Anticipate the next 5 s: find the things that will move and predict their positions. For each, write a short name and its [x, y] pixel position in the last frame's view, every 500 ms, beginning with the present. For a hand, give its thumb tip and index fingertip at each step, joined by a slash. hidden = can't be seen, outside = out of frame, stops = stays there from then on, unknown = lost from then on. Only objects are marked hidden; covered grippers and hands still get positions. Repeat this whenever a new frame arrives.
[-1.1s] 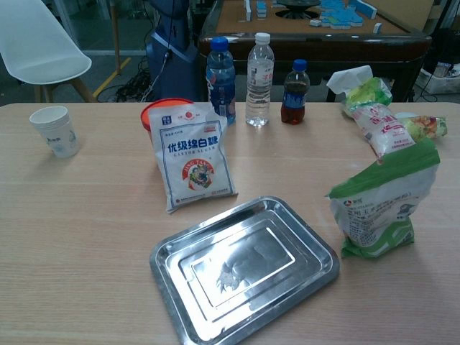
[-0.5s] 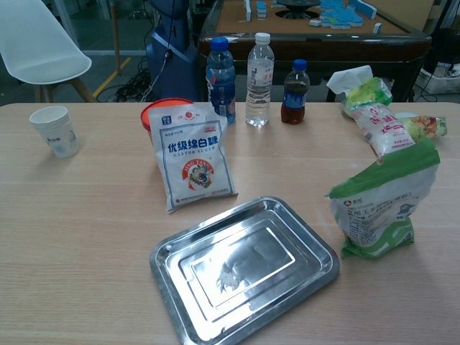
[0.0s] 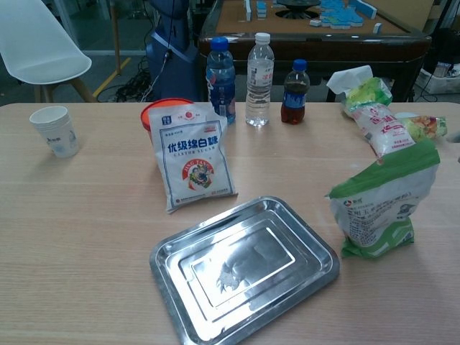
green and white starch bag: [381, 203] [381, 203] [378, 203] [371, 200] [356, 183] [329, 171] [309, 185] [308, 195] [314, 195] [324, 187] [326, 185]
robot hand: [459, 161]/[447, 139] [422, 234]/[413, 175] [397, 241]/[387, 192] [392, 223]/[382, 188] [383, 191]/[372, 167] [354, 169]/[338, 144] [330, 175]/[311, 149] [329, 185]/[308, 160] [335, 187]/[318, 161] [345, 184]/[333, 158] [346, 189]/[339, 162]

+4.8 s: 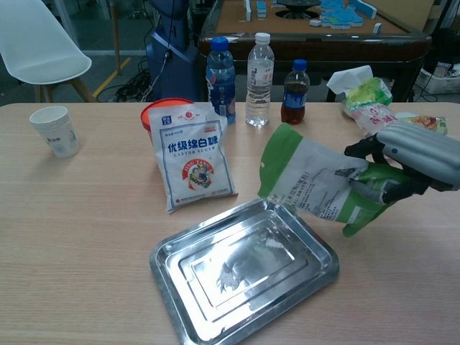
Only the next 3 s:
green and white starch bag: [328, 181] [321, 192] [335, 201] [358, 202] [391, 213] stops
robot hand: [349, 183]/[341, 157] [341, 198]/[336, 170] [355, 208]/[348, 181] [377, 235]/[374, 184] [428, 235]/[431, 171] outside outside

